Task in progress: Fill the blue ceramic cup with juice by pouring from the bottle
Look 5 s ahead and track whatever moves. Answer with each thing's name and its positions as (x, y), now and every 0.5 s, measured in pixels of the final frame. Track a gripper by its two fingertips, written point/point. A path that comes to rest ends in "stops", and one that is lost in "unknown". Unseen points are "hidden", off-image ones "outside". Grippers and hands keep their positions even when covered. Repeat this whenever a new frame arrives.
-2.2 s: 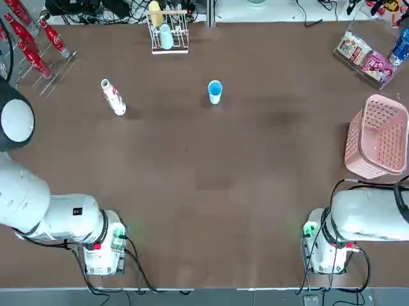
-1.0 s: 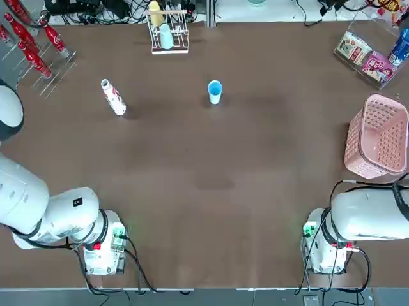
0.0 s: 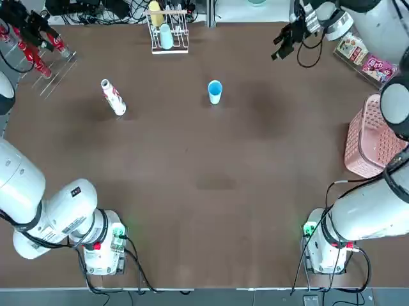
white juice bottle with pink label: (114, 98) (114, 98) (114, 98) (114, 98) (114, 98) (114, 98) (115, 97) (116, 96) (116, 92) (120, 80) (134, 74)
left gripper: (52, 49)/(58, 35) (65, 75)/(72, 59) (78, 87)/(85, 70) (92, 99)/(98, 81) (102, 102)/(107, 84) (109, 103)/(114, 85) (115, 104)/(120, 86) (118, 103)/(122, 90) (118, 97)/(122, 88) (122, 85)/(127, 76) (136, 80)/(141, 71)
right gripper: (272, 58)/(274, 42) (254, 80)/(255, 63) (244, 90)/(245, 74) (233, 101)/(235, 84) (228, 103)/(230, 85) (225, 102)/(227, 84) (223, 101)/(225, 84) (221, 102)/(223, 85) (218, 104)/(221, 87) (216, 106)/(219, 90) (215, 106)/(218, 91)

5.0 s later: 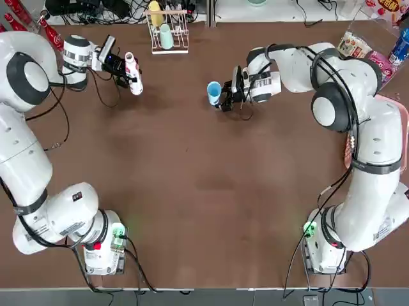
white juice bottle with pink label: (134, 74) (145, 67) (158, 64) (167, 66) (181, 68) (186, 72) (189, 77) (189, 80) stops
left gripper: (136, 80)/(141, 71) (147, 73)/(152, 64) (160, 71)/(164, 62) (171, 72)/(173, 63) (184, 74)/(186, 65) (189, 78)/(189, 69) (191, 82)/(190, 72) (191, 85)/(190, 75) (191, 86)/(189, 77) stops

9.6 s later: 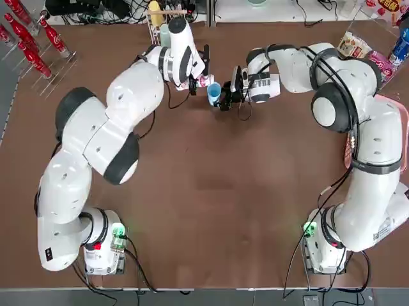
white juice bottle with pink label: (194, 82) (193, 81) (193, 81) (193, 81) (193, 81) (193, 81) (193, 81) (193, 80) (190, 76) (178, 69) (166, 62)
left gripper: (194, 88)/(194, 77) (194, 88)/(193, 77) (193, 88)/(193, 77) (193, 88)/(193, 76) (193, 88)/(193, 76) (193, 87)/(193, 76) (194, 88)/(193, 77) (194, 86)/(193, 76) (191, 82)/(190, 71) (180, 76)/(178, 64) (170, 69)/(167, 57)

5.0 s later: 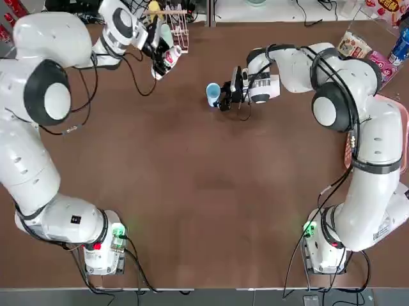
white juice bottle with pink label: (166, 62) (133, 66) (104, 82) (102, 91) (107, 93) (110, 95) stops
left gripper: (170, 69)/(167, 57) (136, 73)/(139, 62) (106, 89)/(112, 80) (105, 96)/(110, 87) (109, 98)/(114, 89) (112, 101)/(117, 91) (113, 102)/(117, 91) (113, 103)/(117, 91) (111, 104)/(116, 88) (109, 104)/(114, 85) (106, 104)/(110, 82)
right gripper: (213, 105)/(217, 92) (214, 105)/(217, 92) (215, 107)/(218, 91) (215, 108)/(219, 91) (217, 106)/(220, 89) (222, 101)/(225, 84) (231, 91)/(235, 73) (243, 79)/(246, 60) (261, 55)/(264, 39) (279, 30)/(282, 17) (290, 16)/(293, 4)

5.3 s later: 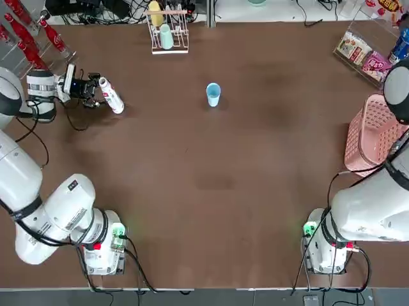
left gripper: (104, 105)/(106, 80) (95, 99)/(98, 77) (88, 79)/(94, 58) (91, 60)/(98, 42) (95, 40)/(99, 24) (105, 27)/(109, 13) outside outside outside outside outside

